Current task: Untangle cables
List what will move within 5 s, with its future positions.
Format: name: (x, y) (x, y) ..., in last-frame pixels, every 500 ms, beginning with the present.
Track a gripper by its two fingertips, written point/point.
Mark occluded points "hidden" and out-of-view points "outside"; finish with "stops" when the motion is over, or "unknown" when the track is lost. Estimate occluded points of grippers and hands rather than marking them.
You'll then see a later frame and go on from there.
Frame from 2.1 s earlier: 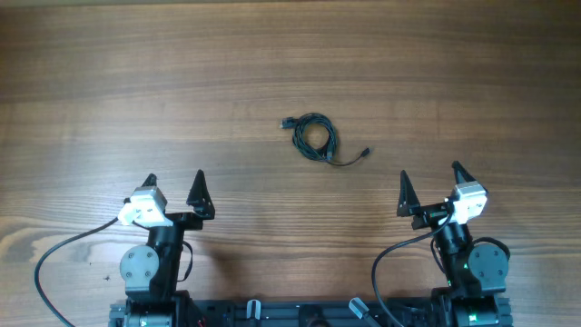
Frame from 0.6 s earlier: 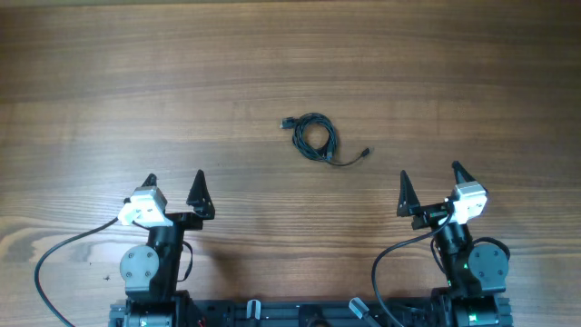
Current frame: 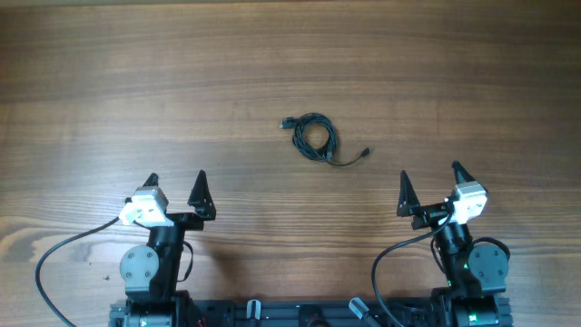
thick black cable: (315, 138) (315, 138) (315, 138) (315, 138) (315, 138) (315, 138) (316, 140) (320, 151) (327, 156) (340, 162) (322, 168)
thin black cable: (314, 137) (314, 137) (314, 137) (314, 137) (314, 137) (314, 137) (315, 139) (319, 150) (325, 154) (338, 160) (320, 166)
thin black cable: (315, 137) (315, 137) (315, 137) (315, 137) (315, 137) (315, 137) (316, 139) (320, 150) (326, 155) (339, 161) (321, 167)
robot's left gripper: (157, 174)/(201, 172) (155, 177)/(198, 171) (160, 160)/(203, 149) (165, 148)/(208, 135) (224, 117)/(265, 110) (274, 127)/(305, 127) (293, 137)/(308, 137) (299, 147)/(299, 147) (326, 145)/(326, 145) (344, 149)/(344, 149) (326, 154)/(326, 154)
robot's right gripper: (403, 172)/(452, 163) (400, 171)/(447, 164) (398, 153)/(443, 149) (387, 146)/(430, 143) (386, 146)/(429, 142) (383, 151)/(425, 149) (383, 151)/(425, 149) (377, 153)/(416, 149) (360, 154)/(387, 152) (346, 154)/(370, 150) (353, 156)/(361, 155)

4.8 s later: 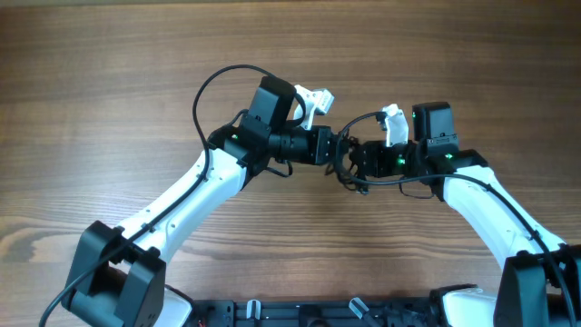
thick black cable: (345, 163) (287, 175) (280, 176) (281, 175) (288, 168) (303, 163) (329, 173) (336, 171) (320, 178) (303, 180) (306, 172)
thin black cable: (343, 162) (285, 173) (278, 174) (279, 173) (286, 167) (301, 161) (327, 171) (334, 168) (316, 175) (296, 176) (298, 168)
thin black cable: (344, 163) (286, 174) (279, 175) (280, 174) (287, 167) (302, 162) (328, 171) (335, 169) (317, 176) (297, 177) (300, 169)
robot's left gripper: (347, 150)/(347, 150) (301, 153)/(307, 153) (243, 160)/(274, 158) (239, 165)/(264, 161) (257, 172)/(257, 172) (286, 161)/(286, 160) (310, 169)/(310, 169) (328, 163)/(328, 163) (308, 171)/(308, 171) (261, 163)/(261, 163) (286, 162)/(287, 162)
robot's right gripper: (351, 156)/(363, 154) (354, 158)/(361, 157) (342, 160)/(372, 158) (342, 160)/(373, 160) (342, 159)/(373, 159) (341, 157)/(372, 157) (340, 156)/(363, 156) (349, 162)/(366, 166) (356, 171)/(375, 180) (396, 172)/(413, 183) (334, 147)/(355, 149)

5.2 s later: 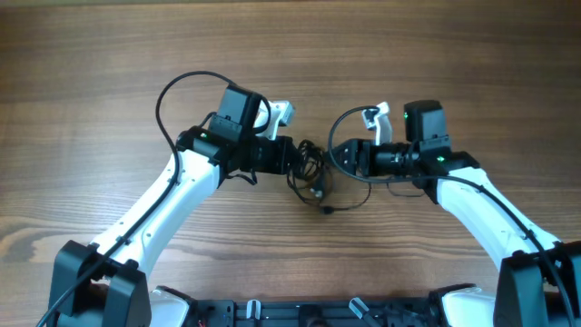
thick black cable: (314, 174) (330, 178) (310, 162) (309, 159) (309, 159) (309, 159) (320, 162) (320, 158) (311, 160) (302, 163) (295, 164)
thin black cable: (308, 169) (325, 170) (305, 163) (298, 174) (297, 176) (297, 176) (308, 177) (312, 171) (305, 173) (297, 175) (290, 177)
thin black cable: (310, 170) (327, 172) (307, 161) (303, 163) (302, 163) (302, 163) (312, 166) (320, 163) (311, 167) (303, 171) (296, 174)
robot's left gripper: (299, 159)/(302, 159) (319, 158)/(321, 158) (295, 164)/(298, 164) (265, 159)/(286, 158) (274, 138)/(298, 137) (276, 147)/(289, 147) (297, 150)/(297, 150) (315, 129)/(315, 129) (305, 140)/(306, 140) (282, 162)/(305, 166) (245, 165)/(273, 159)
robot's right gripper: (325, 159)/(342, 159) (337, 164)/(343, 164) (376, 179)/(377, 179) (369, 171)/(390, 176) (366, 147)/(392, 151) (366, 147)/(392, 151) (364, 143)/(391, 148) (348, 141)/(373, 145) (355, 144)/(379, 148) (381, 153)/(417, 162) (375, 151)/(410, 160)

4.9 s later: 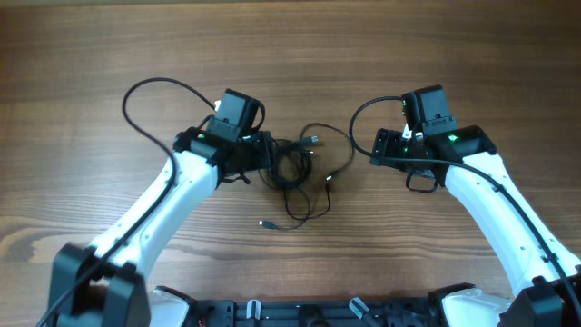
thick black cable: (295, 164) (295, 164) (307, 161) (330, 143) (328, 145) (338, 150) (333, 155) (326, 161) (334, 170) (345, 174) (338, 181)
thin black cable: (290, 177) (290, 177) (300, 173) (326, 147) (321, 153) (330, 159) (326, 163) (319, 166) (325, 173) (331, 182) (319, 186)
thin black cable: (296, 174) (296, 174) (306, 170) (331, 144) (327, 148) (337, 150) (333, 152) (326, 155) (334, 161) (342, 168) (334, 177)
robot's left gripper: (244, 159)/(271, 153) (261, 176)/(283, 170) (285, 168)/(286, 168) (319, 140)/(319, 140) (315, 144)/(315, 144) (332, 143)/(332, 143) (279, 162)/(279, 162) (321, 151)/(321, 151) (331, 155)/(331, 155) (258, 148)/(277, 149) (261, 151)/(290, 151)
robot's right gripper: (375, 151)/(411, 160) (375, 151)/(410, 160) (357, 151)/(392, 154) (344, 144)/(376, 144) (331, 140)/(362, 141) (351, 140)/(369, 144) (388, 153)/(399, 156) (345, 146)/(367, 146) (357, 136)/(357, 135) (363, 145)/(363, 145) (333, 151)/(333, 150)

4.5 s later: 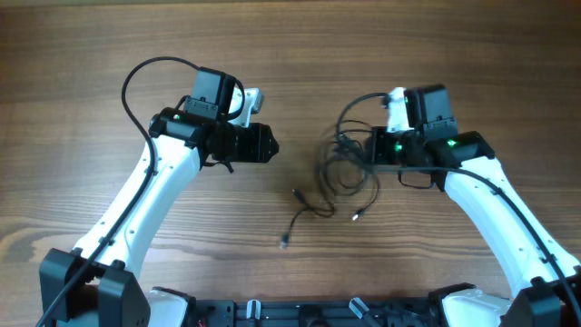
thick black cable: (345, 174) (338, 181) (330, 188) (326, 193) (326, 193) (337, 194) (321, 188) (312, 183) (317, 176) (314, 174) (320, 170)
thin black cable: (331, 182) (319, 186) (307, 191) (300, 193) (301, 194) (327, 193) (308, 183) (302, 173) (304, 160) (296, 157) (300, 153)
thin black cable: (342, 168) (334, 177) (326, 186) (321, 191) (321, 191) (336, 192) (319, 183) (310, 175) (318, 164) (318, 164) (332, 163)
robot's left gripper: (258, 148)/(277, 149) (261, 151)/(290, 151) (278, 157)/(308, 161) (306, 172)/(338, 170) (316, 197)/(343, 196) (331, 198)/(332, 198) (316, 154)/(316, 154) (329, 122)/(329, 122) (333, 106)/(334, 106) (300, 94)/(301, 94) (210, 114)/(211, 113)
robot's right gripper: (363, 145)/(363, 145) (333, 151)/(333, 150) (370, 158)/(395, 162) (407, 158)/(433, 172) (408, 158)/(435, 172) (403, 158)/(431, 172) (387, 158)/(418, 172) (359, 162)/(386, 169) (318, 151)/(331, 156) (328, 162)/(328, 162) (403, 167)/(403, 167)

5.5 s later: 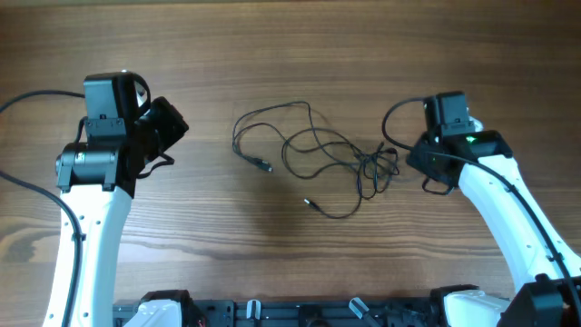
thick black cable: (332, 165) (319, 159) (319, 157) (321, 156) (320, 157) (313, 161) (311, 165) (319, 169) (328, 176) (336, 177) (341, 177)
thin black cable: (312, 148) (302, 139) (304, 137) (308, 136) (307, 138) (294, 141) (270, 140) (248, 144) (243, 155) (269, 162) (284, 166)
thin black cable: (354, 162) (331, 144) (328, 138) (331, 136) (329, 139) (326, 149) (345, 157) (367, 164) (397, 161) (424, 136) (452, 137)
robot's left gripper: (179, 120)/(181, 119) (261, 145)/(273, 139) (327, 158)/(342, 156) (328, 164)/(342, 165) (337, 140)/(338, 140) (301, 159)/(301, 159) (208, 139)/(208, 139) (145, 135)/(145, 135) (138, 131)/(138, 131) (217, 133)/(221, 131) (257, 149)/(261, 148)
robot's right gripper: (424, 159)/(424, 159) (344, 120)/(344, 120) (338, 117)/(339, 117) (336, 111)/(336, 111) (335, 117)/(335, 117) (359, 140)/(359, 140) (435, 163)/(435, 163) (448, 171)/(448, 171) (467, 152)/(468, 152) (485, 38)/(486, 38) (494, 95)/(498, 97)

